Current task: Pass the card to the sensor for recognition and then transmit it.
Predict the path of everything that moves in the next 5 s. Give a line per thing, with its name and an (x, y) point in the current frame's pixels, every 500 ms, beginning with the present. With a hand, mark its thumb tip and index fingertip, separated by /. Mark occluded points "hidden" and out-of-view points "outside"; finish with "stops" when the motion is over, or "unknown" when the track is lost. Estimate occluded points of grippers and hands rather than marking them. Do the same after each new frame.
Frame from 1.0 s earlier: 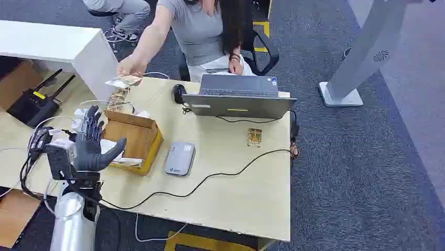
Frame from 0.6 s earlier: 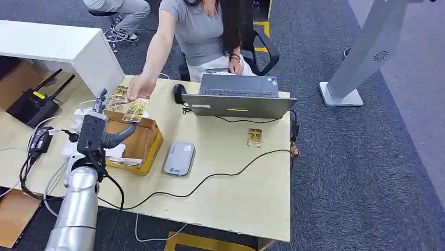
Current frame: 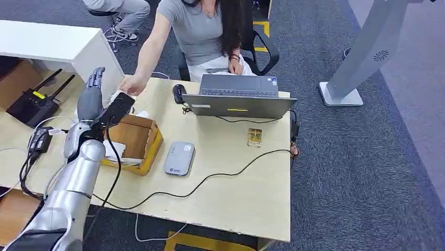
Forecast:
yellow patterned card: (121, 97) (117, 96) (110, 92) (134, 102) (158, 112) (169, 126) (171, 142) (170, 136) (161, 107) (155, 91) (138, 71)
robot hand: (113, 98)/(103, 68) (111, 101)/(94, 65) (106, 93)/(102, 85) (133, 104)/(128, 95) (159, 114)/(155, 105) (170, 128)/(169, 118) (170, 144)/(172, 134) (169, 138)/(171, 127) (161, 109)/(162, 99) (155, 93)/(154, 82) (138, 76)/(136, 62)
human hand on the left: (120, 91)/(124, 96) (110, 92)/(113, 94) (115, 89)/(121, 95) (140, 85)/(143, 90) (165, 82)/(164, 85) (175, 81)/(173, 83) (176, 81)/(173, 84) (174, 81)/(171, 83) (165, 80)/(160, 83) (152, 85)/(150, 88) (142, 71)/(143, 76)
human hand on the right: (232, 71)/(236, 76) (231, 71)/(235, 75) (230, 71)/(234, 75) (228, 70)/(231, 74) (225, 69)/(227, 73) stops

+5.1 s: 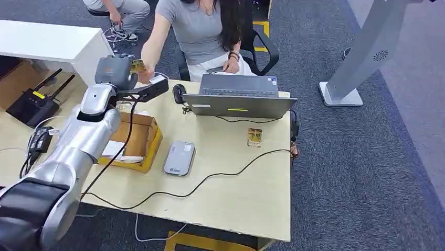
yellow patterned card: (135, 67) (164, 97) (166, 103) stops
yellow patterned card: hidden hidden hidden hidden (128, 161) (128, 161) (128, 161) (129, 161) (130, 164) (120, 118) (112, 62)
robot hand: (135, 72)/(132, 58) (159, 118)/(152, 75) (149, 182)/(140, 141) (140, 183)/(132, 142) (130, 183)/(124, 143) (128, 182)/(122, 144) (128, 185)/(123, 147) (126, 173)/(125, 158) (127, 167)/(128, 156) (122, 123)/(120, 112) (112, 66)/(107, 53)
human hand on the left: (140, 69)/(141, 74) (159, 96)/(162, 95) (163, 86)/(158, 89) (167, 89)/(162, 93) (172, 92)/(167, 96) (174, 93)/(169, 98) (174, 93)/(169, 97) (174, 93)/(169, 97) (174, 93)/(169, 97) (163, 87)/(159, 90) (124, 57)/(121, 62)

